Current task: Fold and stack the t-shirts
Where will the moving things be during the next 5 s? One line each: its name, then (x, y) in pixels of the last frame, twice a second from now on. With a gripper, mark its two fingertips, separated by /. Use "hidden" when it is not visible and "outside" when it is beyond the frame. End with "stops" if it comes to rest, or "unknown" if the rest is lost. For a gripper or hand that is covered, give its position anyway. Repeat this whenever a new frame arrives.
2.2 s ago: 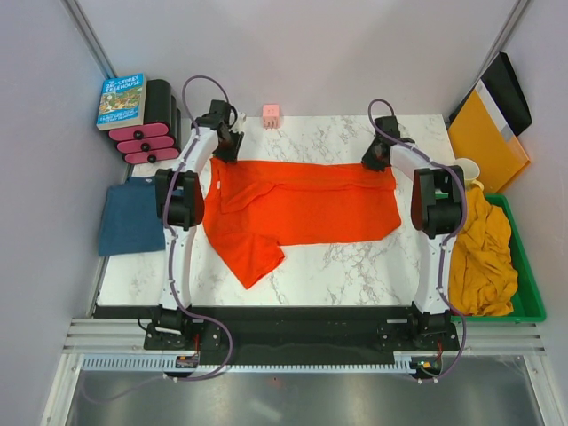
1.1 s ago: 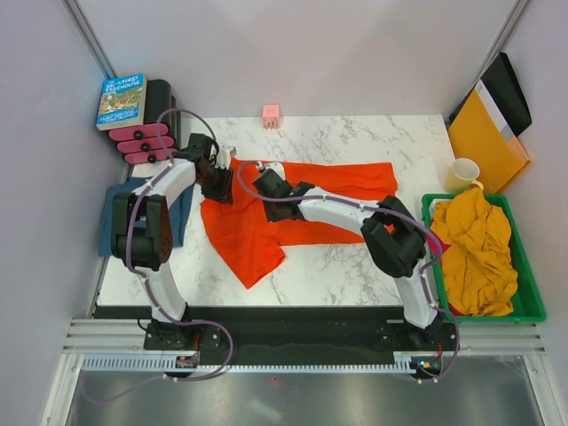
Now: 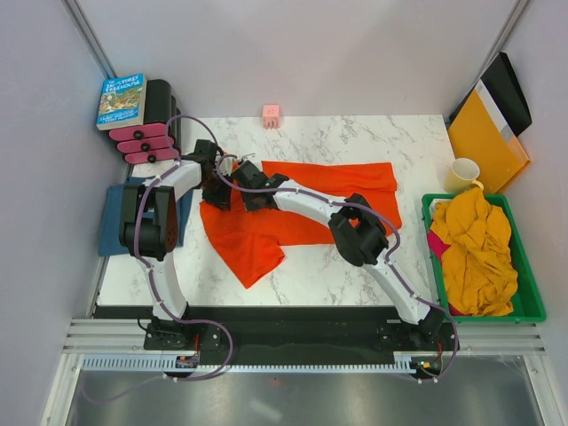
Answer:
robot's left gripper: (224, 208)/(229, 209) (224, 208)/(229, 209) (224, 208)/(229, 209) (224, 208)/(230, 209) (224, 208)/(230, 209) (224, 208)/(230, 209) (225, 208)/(230, 209) (225, 208)/(230, 209) (225, 206)/(235, 208) (235, 166)/(242, 167) (238, 176)/(244, 176)
robot's right gripper: (251, 205)/(260, 202) (255, 198)/(265, 196) (254, 195)/(262, 193) (254, 194)/(262, 192) (255, 192)/(260, 191) (260, 192)/(260, 192) (264, 195)/(264, 195) (269, 208)/(269, 208) (264, 212)/(283, 209) (333, 167)/(333, 167) (340, 180)/(341, 180)

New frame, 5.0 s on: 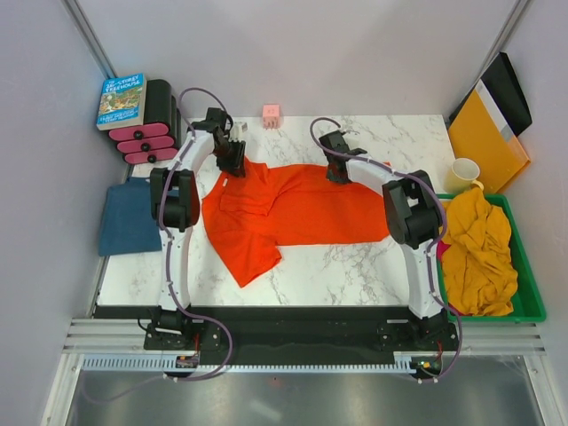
robot's left gripper: (238, 176)/(244, 176) (225, 171)/(231, 171) (217, 157)/(230, 158) (218, 234)/(227, 235) (232, 239)/(242, 249) (218, 264)/(226, 276) (242, 254)/(249, 266) (203, 196)/(224, 203) (205, 225)/(230, 233) (192, 199)/(219, 202) (191, 199)/(219, 202)
robot's right gripper: (340, 180)/(341, 180) (346, 177)/(348, 178) (337, 171)/(360, 176) (346, 227)/(368, 232) (345, 246)/(368, 250) (323, 254)/(347, 254) (320, 253)/(344, 253) (332, 219)/(360, 219) (344, 223)/(373, 225) (348, 209)/(377, 210) (340, 215)/(368, 213)

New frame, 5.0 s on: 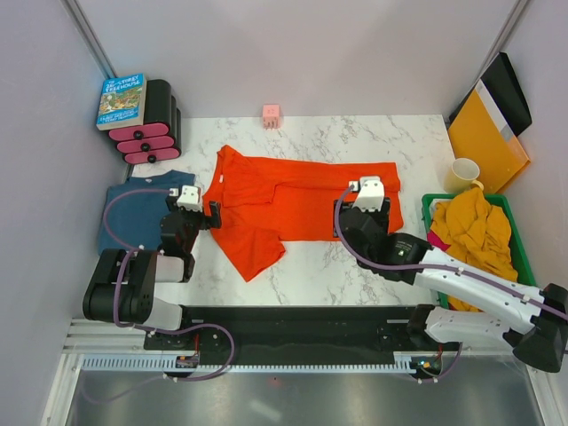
robot's left gripper: (191, 199)/(219, 202) (200, 194)/(228, 197) (237, 256)/(264, 250) (233, 283)/(256, 276) (241, 278)/(255, 273) (249, 274)/(249, 274) (253, 263)/(253, 263) (252, 257)/(252, 257) (248, 262)/(248, 262) (246, 264)/(246, 264) (246, 266)/(246, 266)
robot's right gripper: (341, 215)/(369, 213) (351, 222)/(379, 219) (349, 224)/(378, 221) (347, 228)/(375, 225) (346, 230)/(375, 226) (347, 231)/(375, 228) (378, 227)/(396, 232) (377, 233)/(390, 237) (380, 235)/(380, 235) (361, 221)/(361, 221) (346, 201)/(366, 206)

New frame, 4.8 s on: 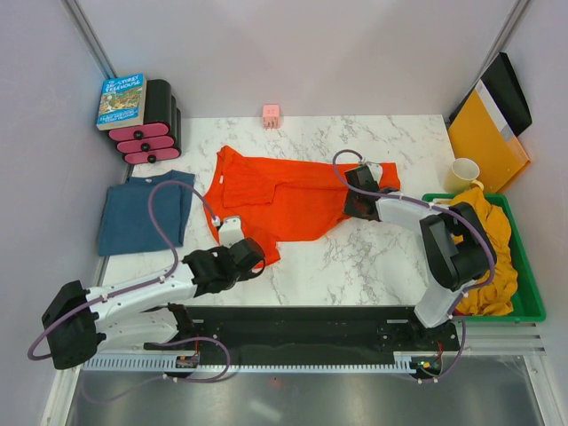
robot's right gripper: (348, 210)/(357, 212) (360, 203)/(379, 208) (372, 227)/(389, 233) (380, 222)/(396, 230) (386, 220)/(386, 220) (379, 199)/(379, 199) (347, 207)/(347, 207) (346, 188)/(359, 190) (358, 210)/(368, 212) (354, 208)/(364, 209) (352, 206)/(359, 207)

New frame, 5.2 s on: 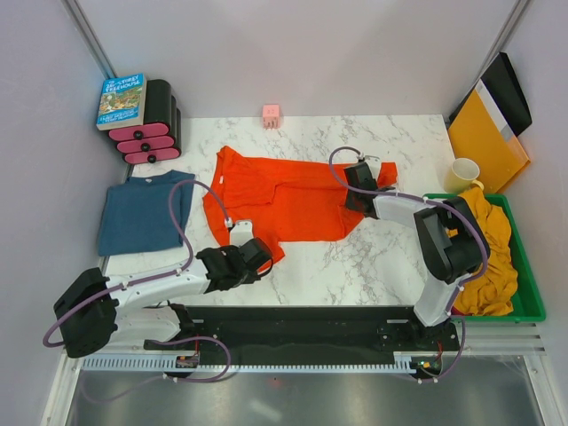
orange t-shirt: (284, 204) (284, 204) (284, 204) (287, 205) (292, 215) (294, 221) (297, 222) (301, 219) (305, 216) (304, 211) (304, 210)
robot's left gripper: (251, 271)/(251, 271) (251, 272)/(251, 272) (251, 272)/(251, 272) (250, 268)/(250, 268) (236, 270)/(236, 270) (229, 273)/(229, 273) (235, 269)/(235, 269) (242, 236)/(242, 236) (234, 217)/(234, 217) (232, 193)/(232, 193) (241, 176)/(241, 176)
robot's right gripper: (352, 202)/(357, 203) (353, 199)/(357, 200) (357, 196)/(357, 196) (382, 219)/(382, 219) (403, 237)/(403, 237) (407, 242)/(407, 242) (409, 246)/(409, 246) (411, 248)/(411, 248) (413, 247)/(413, 247) (411, 243)/(411, 243) (420, 239)/(420, 239)

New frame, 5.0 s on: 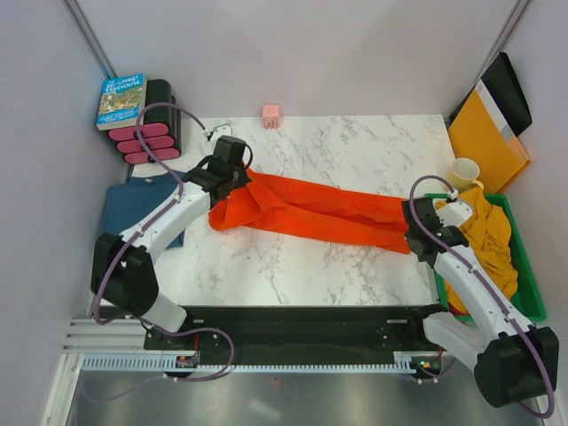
robot's left gripper: (241, 176)/(241, 176) (245, 168)/(245, 168) (244, 165)/(244, 165) (241, 170)/(241, 170) (230, 173)/(244, 168) (239, 185)/(244, 184) (244, 209)/(248, 209) (224, 212)/(227, 211) (214, 215)/(226, 209) (242, 219)/(244, 219) (241, 246)/(241, 246)
robot's right gripper: (420, 239)/(420, 239) (420, 236)/(420, 236) (417, 224)/(417, 224) (412, 219)/(412, 219) (403, 206)/(417, 216) (399, 217)/(399, 217) (391, 227)/(391, 227) (382, 218)/(382, 218) (372, 211)/(375, 213) (359, 163)/(359, 163) (358, 180)/(358, 180)

